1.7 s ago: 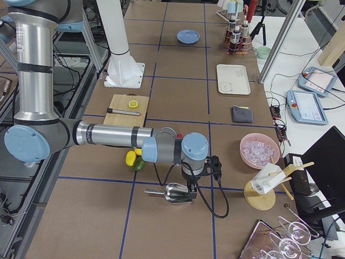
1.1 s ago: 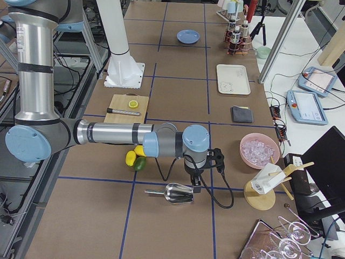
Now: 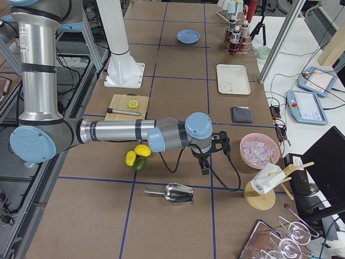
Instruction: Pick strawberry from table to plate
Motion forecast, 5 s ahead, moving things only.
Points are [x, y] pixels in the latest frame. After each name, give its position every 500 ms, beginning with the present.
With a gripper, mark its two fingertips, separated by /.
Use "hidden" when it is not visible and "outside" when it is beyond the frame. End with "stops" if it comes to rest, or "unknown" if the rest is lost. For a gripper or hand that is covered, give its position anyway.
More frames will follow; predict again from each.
blue plate: [188, 37] [188, 37] [188, 37] [188, 37] [188, 36] [188, 36] [187, 35] [188, 42] [188, 54] [184, 64] [181, 74]
robot's left gripper: outside [202, 10]/[196, 13] [195, 22]/[192, 25] [190, 28]/[189, 30] [188, 30]/[187, 32] [187, 32]/[186, 33] [188, 31]/[188, 32] [191, 36]/[191, 36] [189, 54]/[189, 54] [184, 67]/[184, 67] [183, 68]/[182, 68]

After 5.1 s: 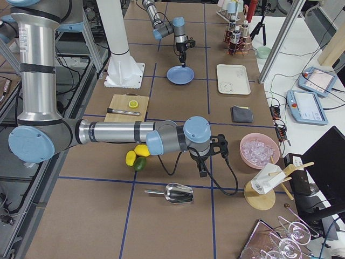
robot's left gripper: [183, 68]/[182, 69] [185, 63]/[183, 66] [201, 39]/[196, 44] [206, 12]/[203, 17] outside outside stops
robot's right gripper: [199, 153]/[203, 172] [200, 152]/[203, 171] [204, 140]/[211, 157] [202, 130]/[209, 146] [201, 114]/[207, 129] [192, 108]/[195, 121] [180, 123]/[182, 135] [179, 128]/[181, 140] [180, 128]/[182, 140] [181, 130]/[184, 142] [181, 131]/[183, 143]

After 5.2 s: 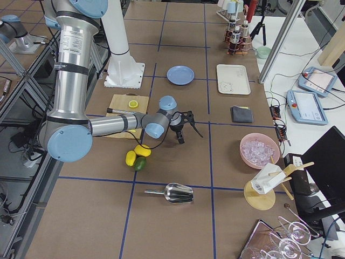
robot's right gripper: [181, 132]/[183, 143] [180, 132]/[182, 142] [180, 133]/[182, 140] [185, 120]/[186, 124] [189, 88]/[189, 92] [186, 73]/[186, 76] [184, 75]/[183, 78] [181, 76]/[181, 78] [181, 76]/[181, 79] [184, 70]/[183, 78] [198, 75]/[199, 84]

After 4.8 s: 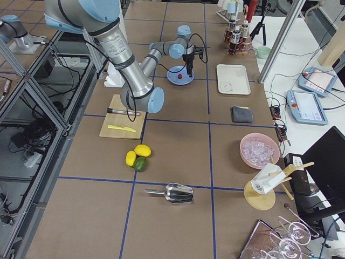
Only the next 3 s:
robot's right gripper: [192, 69]/[191, 78] [203, 94]/[206, 104] [196, 139]/[202, 153] [181, 167]/[182, 185] [177, 168]/[177, 187] stops

